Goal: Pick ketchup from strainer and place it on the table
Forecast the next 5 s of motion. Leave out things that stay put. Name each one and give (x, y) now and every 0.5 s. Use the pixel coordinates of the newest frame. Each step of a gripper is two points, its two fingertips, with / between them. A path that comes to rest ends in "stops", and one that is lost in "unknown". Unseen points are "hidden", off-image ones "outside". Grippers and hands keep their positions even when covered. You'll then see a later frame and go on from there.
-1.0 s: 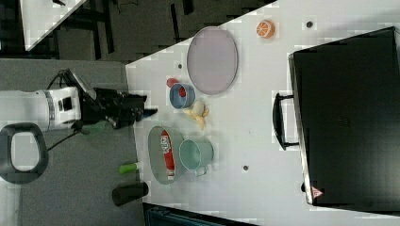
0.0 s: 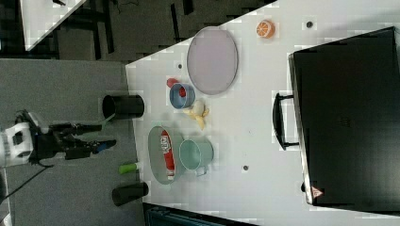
red ketchup bottle: (168, 154) (168, 154) (168, 154) (168, 154) (168, 154) (168, 154) (166, 155) (152, 160) (167, 142) (183, 124) (201, 118)
black robot gripper: (102, 127)/(116, 142) (106, 146)/(119, 152) (123, 154)/(135, 156) (151, 155)/(161, 156) (162, 150)/(170, 150) (164, 142)/(171, 142) (162, 143)/(170, 143) (150, 150)/(159, 151) (166, 130)/(175, 132) (183, 110)/(192, 112) (201, 103)/(210, 105)

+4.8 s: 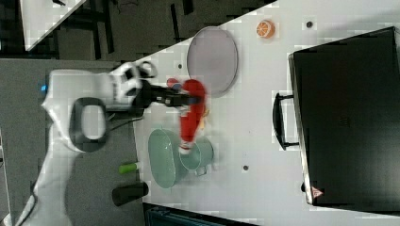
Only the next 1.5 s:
red ketchup bottle: (193, 113) (213, 125) (231, 133) (238, 133)
black robot gripper: (193, 98)/(202, 100) (213, 111)/(223, 113) (230, 122)/(240, 124) (233, 126)/(242, 128)

